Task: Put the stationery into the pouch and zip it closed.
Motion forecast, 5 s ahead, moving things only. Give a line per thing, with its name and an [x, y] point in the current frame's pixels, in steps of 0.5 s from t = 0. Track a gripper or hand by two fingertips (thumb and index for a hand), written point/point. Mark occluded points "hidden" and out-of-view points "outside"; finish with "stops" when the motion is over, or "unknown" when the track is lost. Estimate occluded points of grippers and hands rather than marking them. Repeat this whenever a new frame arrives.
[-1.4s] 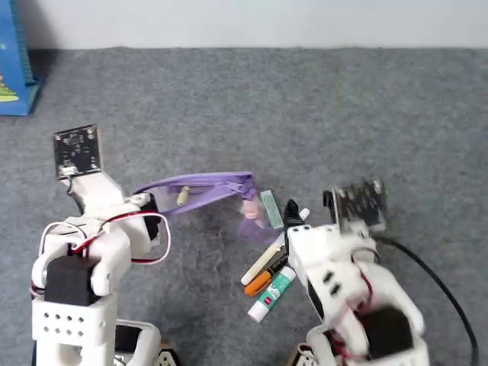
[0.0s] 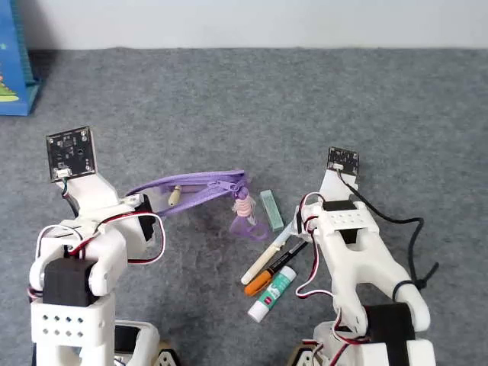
orange and black marker: [279, 266] [276, 240] [273, 214] [254, 183] [217, 161] [194, 166] [172, 197] stops
green and white glue stick: [272, 294] [287, 308] [303, 321] [312, 329] stops
slim beige pen: [175, 195] [175, 195] [175, 195] [175, 195] [175, 195] [175, 195] [164, 195] stops
right gripper: [300, 237]/[311, 245] [288, 209]/[301, 211] [276, 181]/[291, 178] [258, 157]/[274, 148] [220, 138]/[238, 127] [192, 140]/[207, 130] [197, 166]/[235, 138] [289, 169]/[319, 172] [289, 210]/[318, 218] [294, 216]/[313, 225] [293, 209]/[305, 213]

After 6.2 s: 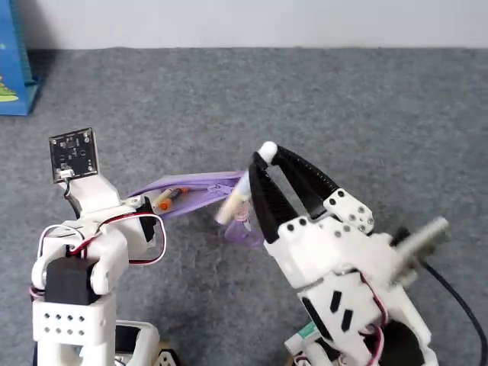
purple mesh zipper pouch: [185, 194] [185, 194] [185, 196] [177, 194] [167, 190] [162, 188] stops
orange and black marker: [174, 197] [174, 198] [174, 201] [165, 198] [154, 194] stops
cream and pale blue pen: [246, 184] [218, 166] [192, 194] [169, 199] [148, 195] [144, 192] [160, 187] [168, 184] stops
green and white glue stick: [312, 329] [312, 329] [312, 329] [312, 329] [312, 329] [312, 329] [312, 329] [312, 329] hidden hidden [277, 284]
slim beige pen: [162, 197] [162, 197] [161, 200] [153, 198] [142, 196] stops
left gripper: [126, 197]/[132, 197] [126, 197]/[132, 197] [127, 198]/[133, 198] [119, 196]/[125, 195] [109, 193]/[115, 192] [104, 192]/[110, 191] stops
right gripper: [255, 153]/[275, 146] [228, 138]/[251, 129] [214, 145]/[243, 127] [235, 164]/[257, 151] [264, 184]/[276, 180] [282, 215]/[288, 213] [286, 249]/[292, 245] [287, 261]/[293, 257] stops
human hand: outside outside outside outside outside outside outside outside outside [269, 363]/[279, 314] [262, 364]/[247, 290]

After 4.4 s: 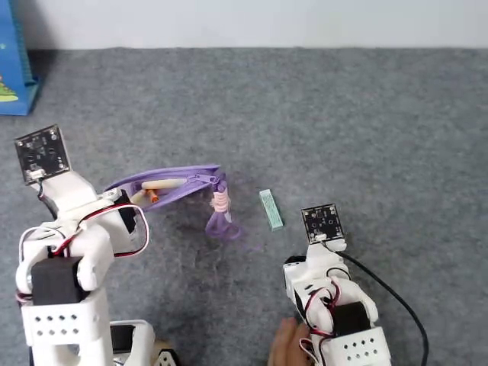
green and white glue stick: hidden [277, 284] [276, 284] [276, 284] [276, 284] [276, 284] [276, 284] [277, 285] [279, 286] [279, 259] [256, 206]
right gripper: [287, 261]/[293, 257] [287, 260]/[294, 256] [287, 261]/[293, 257] [286, 258]/[292, 254] [287, 245]/[293, 241] [297, 237]/[304, 233] [293, 247]/[306, 244] [285, 256]/[301, 255] [276, 264]/[293, 264] [270, 237]/[292, 234] [244, 184]/[274, 176]
human hand: [271, 363]/[287, 320] [262, 364]/[247, 290] outside outside outside outside outside outside outside outside outside

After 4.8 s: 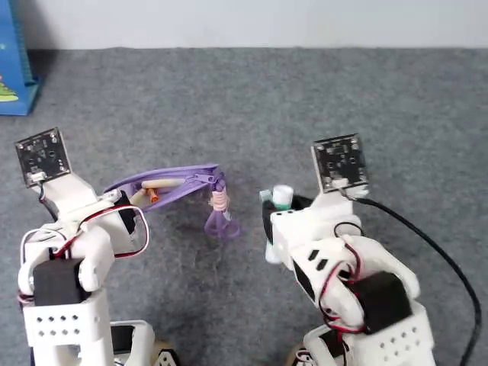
orange and black marker: [152, 195] [152, 195] [152, 195] [152, 195] [159, 191] [165, 188] stops
green and white glue stick: [278, 224] [222, 180] [177, 168] [167, 169] [157, 181] [150, 191] stops
small mint green box: [271, 210] [271, 210] hidden [271, 210] hidden hidden [271, 210] [271, 210] [269, 219] [272, 224] [262, 229]
right gripper: [266, 201]/[293, 195] [210, 159]/[245, 148] [160, 154]/[188, 137] [149, 161]/[172, 141] [178, 148]/[210, 124] [217, 149]/[254, 127] [261, 179]/[291, 167] [268, 201]/[294, 193] [259, 212]/[282, 204] [260, 217]/[276, 211] [250, 218]/[265, 213]

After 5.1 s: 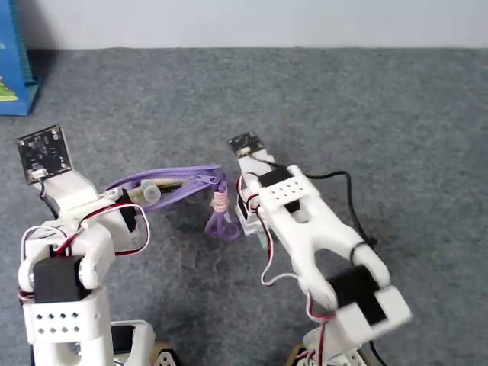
purple mesh zipper pouch: [162, 188] [162, 188] [162, 188] [162, 188] [162, 188] [163, 188] [163, 188] [166, 189] [169, 191] [210, 196] [246, 200]
cream and pale blue pen: [167, 182] [167, 182] [167, 182] [167, 182] [167, 182] [167, 182] [167, 182] [161, 184] [154, 185] hidden hidden
small mint green box: [260, 230] [253, 180] [168, 177] [157, 175] [154, 179] [150, 184] [146, 189] [147, 189] [148, 190] hidden hidden
left gripper: [104, 191]/[110, 190] [104, 191]/[110, 190] [104, 191]/[110, 190] [104, 191]/[110, 190] [104, 191]/[110, 190] [105, 191]/[111, 190] [105, 191]/[111, 190] [106, 189]/[112, 188] [106, 186]/[113, 185] [184, 174]/[203, 183] [239, 169]/[268, 187]
right gripper: [248, 218]/[262, 213] [239, 184]/[262, 172] [152, 181]/[172, 162] [144, 178]/[162, 161] [165, 182]/[184, 166] [187, 186]/[206, 172] [208, 191]/[227, 178] [221, 199]/[239, 186] [234, 207]/[250, 195] [232, 239]/[247, 225] [233, 262]/[248, 246]

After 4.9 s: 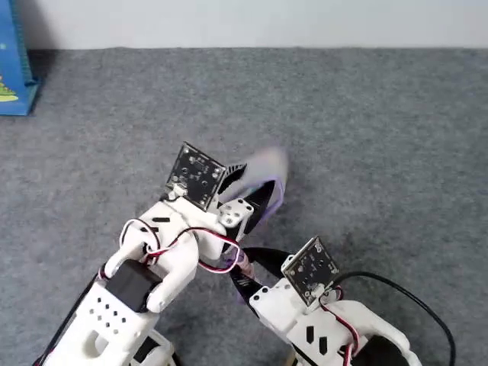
purple mesh zipper pouch: [242, 200] [261, 203] [272, 204] [273, 204] [274, 204] [276, 204] [283, 205] [295, 205] [299, 206] [296, 214] [295, 216]
orange and black marker: hidden hidden [253, 191] [254, 191] [254, 192] [255, 194] [260, 196] [268, 199] [271, 201] [269, 204] [269, 206]
cream and pale blue pen: hidden hidden [270, 192] [270, 192] [271, 193] [272, 194] [273, 197] [274, 201] [273, 204] [270, 208] [270, 210]
green and white glue stick: hidden hidden [266, 196] [267, 196] [268, 196] [270, 196] [274, 196] [281, 197] [284, 197] [284, 204] [284, 206]
small mint green box: hidden hidden [281, 197] [281, 197] [282, 197] [284, 197] [286, 198] [291, 199] [292, 200] [291, 207] [291, 209]
slim beige pen: hidden hidden [300, 188] [300, 188] [301, 187] [303, 187] [305, 185] [309, 181] [310, 179] [312, 190] [313, 193]
left gripper: [247, 164]/[274, 181] [209, 188]/[244, 210] [192, 213]/[232, 243] [209, 228]/[242, 262] [228, 231]/[248, 252] [246, 233]/[253, 242] [248, 238]/[261, 257] [251, 243]/[275, 279] [256, 238]/[288, 285] [266, 231]/[290, 267] [277, 241]/[286, 260]
right gripper: [230, 265]/[245, 249] [246, 250]/[262, 236] [255, 242]/[272, 228] [261, 241]/[278, 228] [275, 240]/[292, 228] [288, 239]/[306, 228] [312, 231]/[329, 219] [311, 229]/[330, 218] [304, 230]/[324, 219] [291, 249]/[308, 236] [288, 254]/[305, 240]

